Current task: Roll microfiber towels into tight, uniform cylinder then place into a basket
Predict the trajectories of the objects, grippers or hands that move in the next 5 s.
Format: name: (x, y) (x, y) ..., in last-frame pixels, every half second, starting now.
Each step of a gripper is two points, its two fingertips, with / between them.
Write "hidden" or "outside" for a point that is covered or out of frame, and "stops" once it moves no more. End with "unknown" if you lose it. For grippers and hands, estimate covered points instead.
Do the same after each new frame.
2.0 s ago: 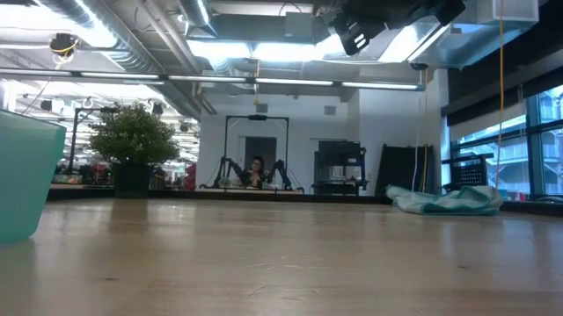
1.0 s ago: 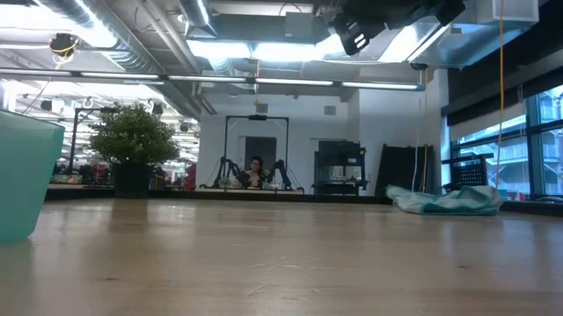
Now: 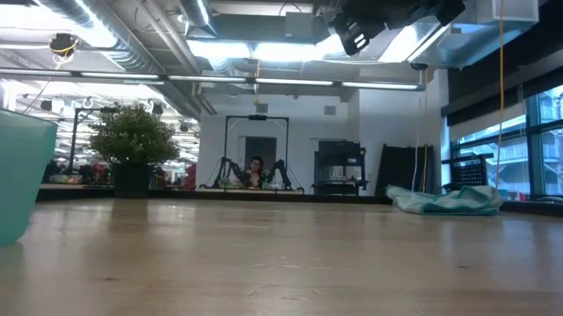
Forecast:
translucent green plastic basket: (20, 175) (17, 168) (16, 167) (16, 167) (16, 167) (36, 172) (42, 174) stops
robot's left gripper: outside outside outside outside outside outside outside (18, 3)/outside (181, 61)/(184, 44) (206, 81)/(208, 72) (222, 90)/(224, 84)
robot's right gripper: (353, 1)/(347, 7) (353, 1)/(347, 7) (353, 1)/(347, 7) (353, 1)/(347, 7) (353, 1)/(347, 7) (353, 1)/(347, 7) (353, 1)/(347, 7) (353, 1)/(347, 7) outside (356, 73)/(356, 74) (410, 141)/(412, 142)

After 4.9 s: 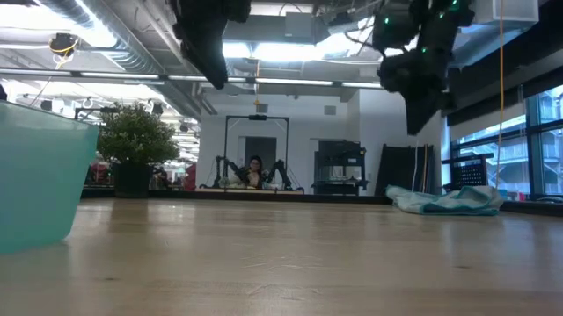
light blue microfiber towel: (446, 201) (446, 202) (446, 202) (446, 202) (434, 200) (375, 193) (334, 183) (313, 175) (316, 188) (311, 202) (311, 202)
robot's left gripper: (222, 89)/(224, 83) (222, 90)/(224, 84) (222, 90)/(224, 84) (221, 90)/(224, 83) (221, 90)/(224, 83) (221, 90)/(224, 83) (221, 90)/(224, 83) (221, 90)/(223, 83) (221, 90)/(223, 83) (216, 92)/(219, 86) (210, 72)/(215, 65)
robot's right gripper: (410, 134)/(412, 135) (415, 175)/(422, 176) (420, 202)/(427, 202) (420, 206)/(427, 206) (422, 209)/(425, 209) (376, 184)/(376, 184) (313, 137)/(314, 137) (307, 141)/(307, 141) (310, 158)/(311, 160) (293, 137)/(297, 145) (269, 128)/(273, 136)

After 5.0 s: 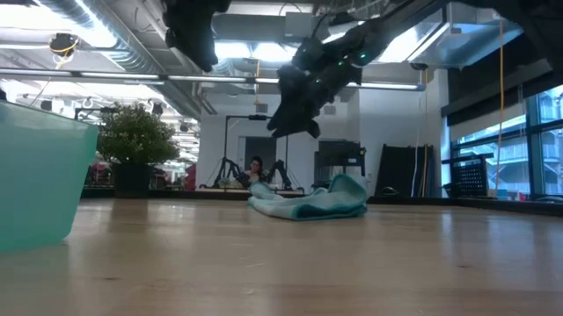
light blue microfiber towel: (311, 202) (311, 202) (311, 202) (311, 202) (310, 201) (312, 199) (319, 198) (322, 200) stops
robot's right gripper: (269, 128)/(273, 136) (259, 155)/(265, 162) (256, 165)/(261, 171) (255, 175)/(259, 180) (257, 181)/(257, 181) (287, 153)/(287, 153) (341, 153)/(341, 153) (342, 155)/(344, 154) (316, 117)/(318, 124) (330, 156)/(323, 163) (308, 182)/(302, 185)

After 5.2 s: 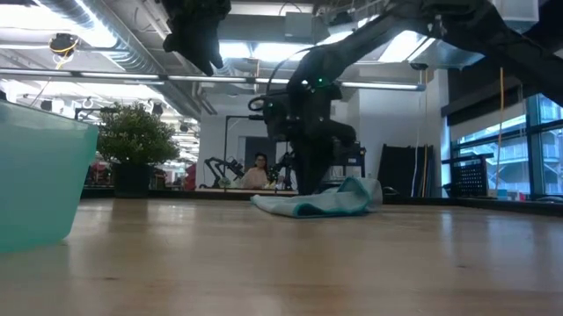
light blue microfiber towel: (323, 201) (323, 201) (323, 201) (324, 201) (333, 200) (333, 206) stops
robot's right gripper: (309, 193)/(303, 195) (316, 197)/(310, 199) (315, 197)/(309, 199) (314, 201)/(314, 201) (342, 183)/(342, 183) (394, 161)/(394, 161) (394, 168)/(394, 169) (363, 178)/(362, 180) (360, 195)/(363, 197) (360, 206)/(362, 207) (370, 205)/(370, 205)

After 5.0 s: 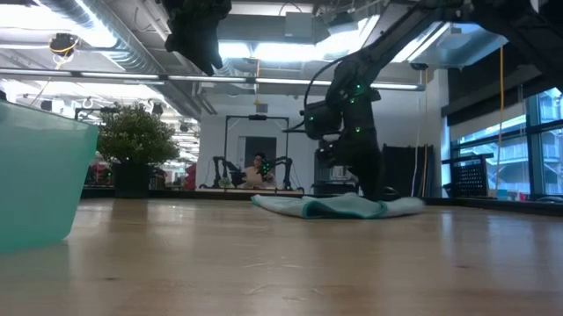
light blue microfiber towel: (338, 207) (349, 207) (354, 204) (354, 200) (349, 191) (347, 191) (342, 187) (336, 181) (332, 177) (330, 173) (327, 169)
robot's left gripper: (213, 75)/(220, 69) (213, 75)/(220, 69) (227, 83)/(231, 75) (297, 88)/(300, 80) (346, 136)/(360, 130) (346, 161)/(361, 156) (347, 161)/(362, 156) (354, 161)/(369, 156) (327, 183)/(347, 174) (312, 190)/(334, 182) (298, 178)/(319, 172)
robot's right gripper: (370, 205)/(370, 205) (409, 183)/(409, 183) (432, 167)/(432, 167) (389, 155)/(389, 155) (363, 131)/(363, 131) (361, 129)/(361, 129) (347, 110)/(347, 110) (337, 78)/(337, 78) (335, 72)/(335, 72) stops

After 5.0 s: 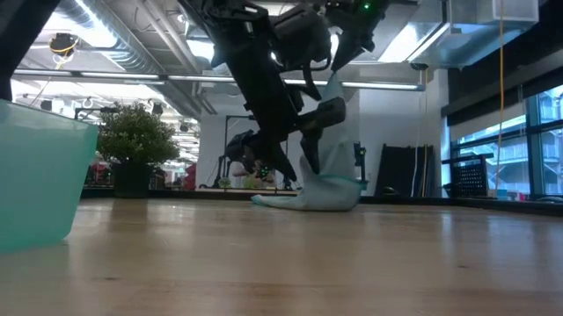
light blue microfiber towel: (327, 169) (324, 195) (322, 198) (320, 201) (320, 201) (320, 202) (320, 203) (324, 204) (328, 204) stops
robot's left gripper: (298, 178)/(319, 172) (304, 178)/(307, 177) (298, 165)/(298, 165) (267, 110)/(267, 110) (252, 110)/(252, 110) (251, 111)/(251, 111) (248, 113)/(248, 112) (242, 115)/(243, 115) stops
robot's right gripper: (333, 71)/(333, 71) (330, 47)/(330, 47) (337, 49)/(337, 49) (332, 104)/(332, 104) (346, 143)/(347, 145) (347, 191)/(348, 193) (355, 204)/(355, 205) (351, 178)/(351, 179) (353, 164)/(354, 164) (357, 169)/(360, 170) (359, 183)/(363, 185)

